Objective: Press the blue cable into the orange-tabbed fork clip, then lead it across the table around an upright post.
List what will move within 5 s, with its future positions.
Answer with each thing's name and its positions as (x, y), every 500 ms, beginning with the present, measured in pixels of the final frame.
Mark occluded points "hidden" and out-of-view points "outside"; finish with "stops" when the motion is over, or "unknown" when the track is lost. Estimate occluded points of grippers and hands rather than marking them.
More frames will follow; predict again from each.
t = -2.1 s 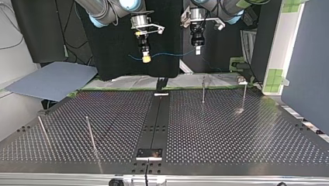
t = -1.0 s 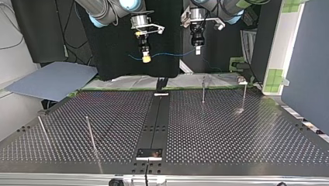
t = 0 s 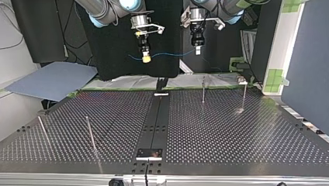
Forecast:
blue cable: (179, 55) (179, 55) (179, 55) (179, 55) (180, 55) (181, 54) (181, 54) (183, 60) (184, 67) (186, 68) (187, 69)
robot's left gripper: (198, 54) (198, 54) (198, 54) (198, 54) (198, 54) (200, 55) (202, 55) (203, 55) (206, 59) (213, 63) (218, 64)
robot's right gripper: (147, 59) (147, 59) (147, 59) (147, 59) (147, 59) (148, 59) (149, 55) (147, 64) (153, 66) (156, 67) (159, 69)

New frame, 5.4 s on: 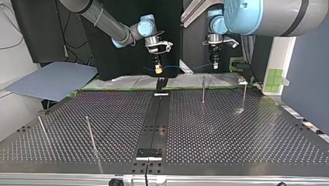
blue cable: (188, 69) (187, 71) (186, 72) (186, 75) (186, 75) (187, 75) (187, 76) (187, 79) stops
robot's left gripper: (216, 68) (214, 68) (215, 71) (217, 77) (218, 79) (219, 80) (218, 81) (218, 82) (217, 87) stops
robot's right gripper: (160, 70) (156, 73) (156, 75) (157, 76) (157, 76) (156, 75) (157, 76) (157, 77) (156, 79) (154, 81) (151, 85)

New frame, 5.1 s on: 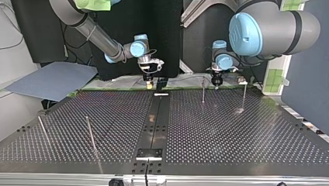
blue cable: (185, 79) (184, 79) (183, 81) (181, 84) (181, 84) (180, 86) (180, 88) stops
robot's left gripper: (217, 89) (220, 91) (220, 95) (220, 95) (219, 90) (219, 82) (214, 77) (213, 73) (209, 72) (207, 72) (206, 71)
robot's right gripper: (150, 85) (146, 89) (144, 91) (140, 93) (141, 93) stops

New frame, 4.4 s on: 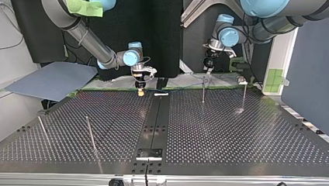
robot's left gripper: (207, 72) (207, 72) (201, 70) (193, 75) (183, 77) (188, 79) (191, 81) (190, 86) (189, 75) (190, 75) (189, 80)

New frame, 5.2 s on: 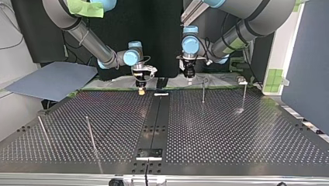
blue cable: (177, 89) (177, 89) (177, 90) (177, 90) (177, 90) (177, 90) (174, 96) (171, 102) (168, 109) (164, 116) (160, 123)
robot's left gripper: (189, 82) (190, 84) (190, 87) (190, 91) (191, 91) (190, 91) (189, 93) (187, 99) (186, 108) (187, 115) (185, 122)
robot's right gripper: (143, 91) (143, 91) (143, 91) (142, 91) (142, 91) (142, 91) (139, 95) (138, 104) (134, 115) (131, 121) (125, 130)

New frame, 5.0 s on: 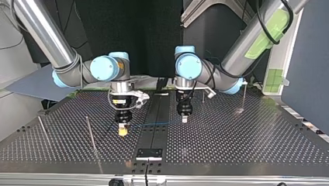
blue cable: (160, 123) (153, 130) (144, 137) (131, 144) (117, 145) (108, 146) (98, 147) (91, 146) (91, 140) (96, 137) (102, 135)
robot's left gripper: (185, 122) (179, 129) (172, 138) (161, 147) (154, 146) (144, 147) (137, 148) (129, 146) (128, 141) (128, 138) (130, 134)
robot's right gripper: (125, 130) (116, 138) (103, 144) (84, 147) (67, 146) (51, 146) (41, 146) (33, 145) (30, 141) (42, 134) (56, 127)

